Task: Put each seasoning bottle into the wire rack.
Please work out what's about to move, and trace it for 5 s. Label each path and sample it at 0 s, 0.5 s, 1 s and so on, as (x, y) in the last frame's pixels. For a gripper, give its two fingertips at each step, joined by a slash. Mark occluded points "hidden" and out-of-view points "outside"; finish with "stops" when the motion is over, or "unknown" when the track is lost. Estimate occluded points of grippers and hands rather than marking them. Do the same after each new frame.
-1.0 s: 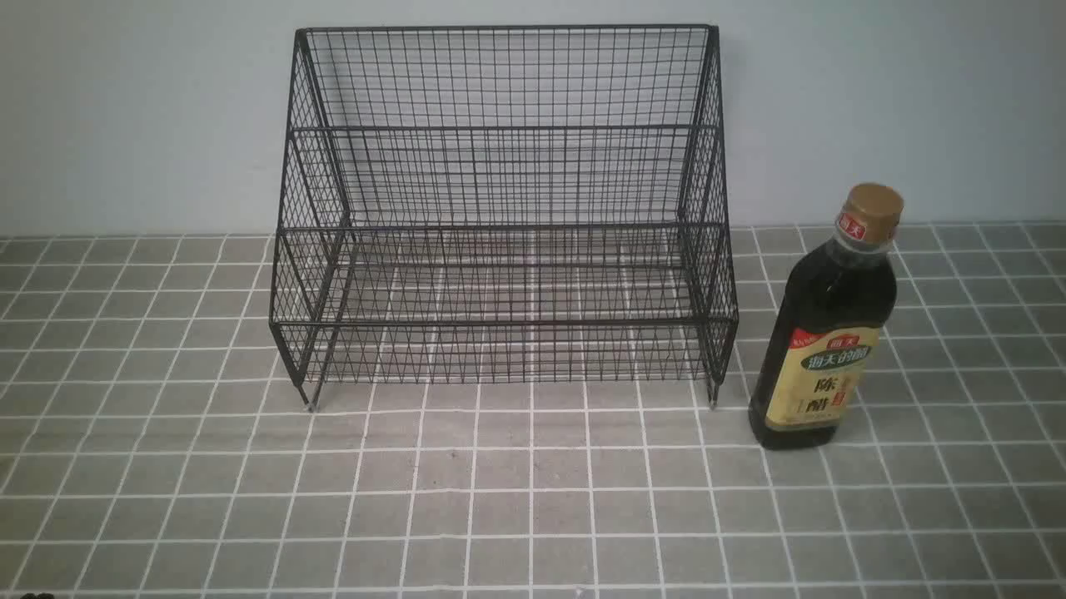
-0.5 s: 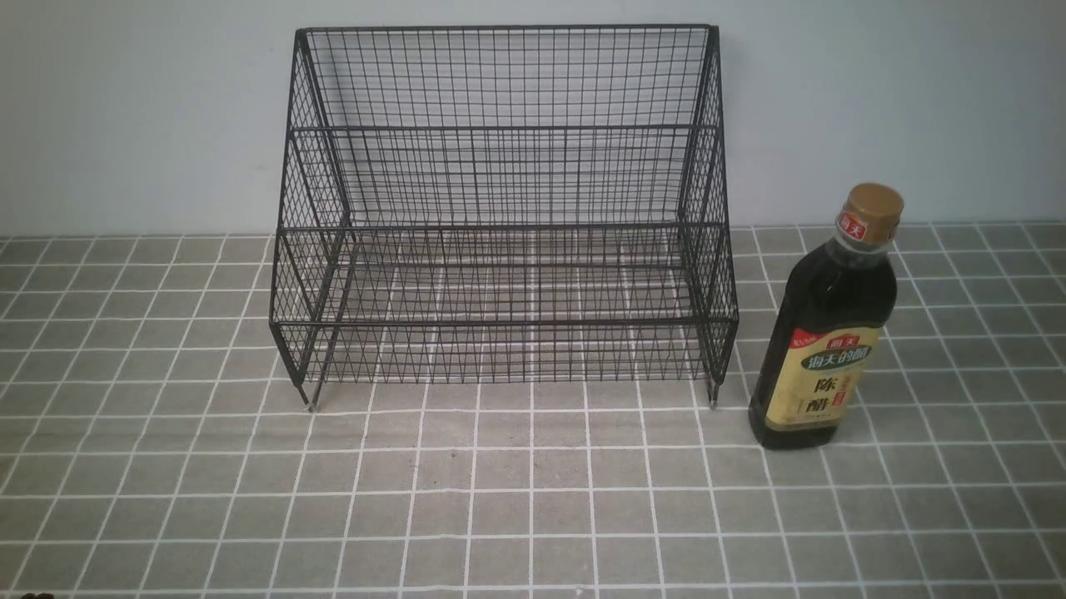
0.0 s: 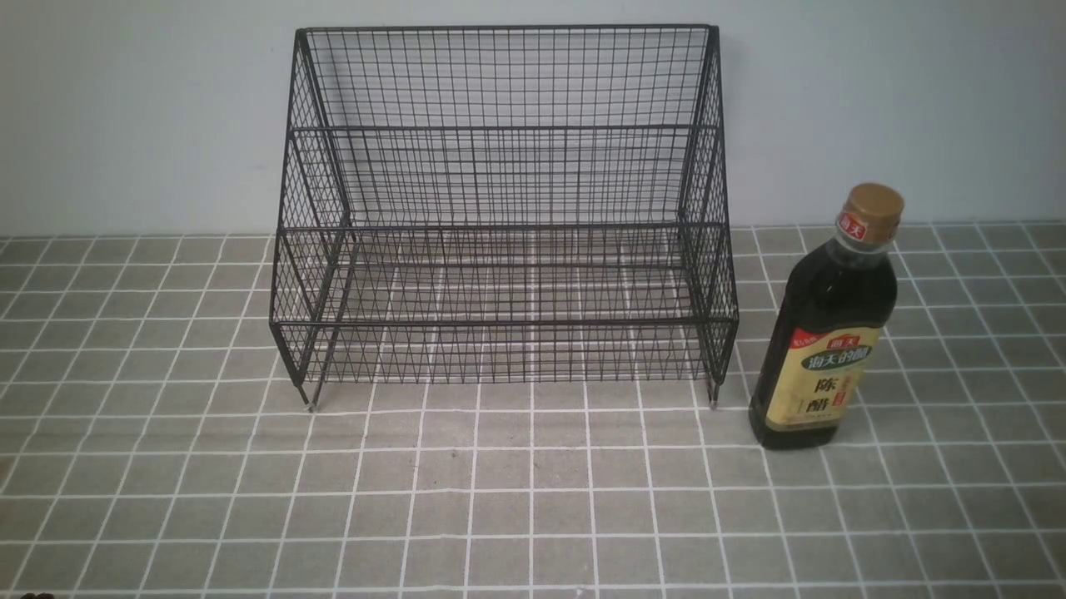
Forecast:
dark vinegar bottle with yellow label: (828, 328) (828, 328) (828, 328) (828, 328) (828, 328) (828, 328) (829, 327) (821, 311) (772, 238) (723, 164) (705, 180)
robot's right gripper: outside outside outside outside outside (929, 200)/(968, 190) (845, 186)/(936, 165) (827, 238)/(876, 224) outside outside (713, 37)/(754, 35)

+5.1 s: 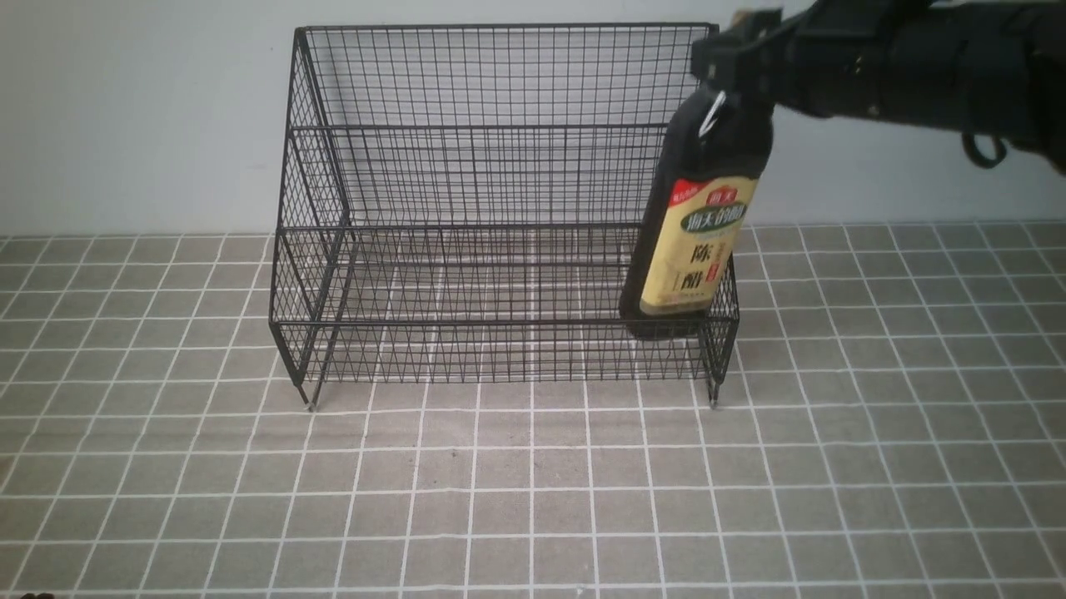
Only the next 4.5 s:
dark vinegar bottle with yellow label: (703, 188) (690, 224) (678, 238) (663, 232) stops
robot's right gripper: (703, 56)/(744, 52) (681, 92)/(725, 85) (683, 66)/(738, 55) outside outside outside outside outside stops

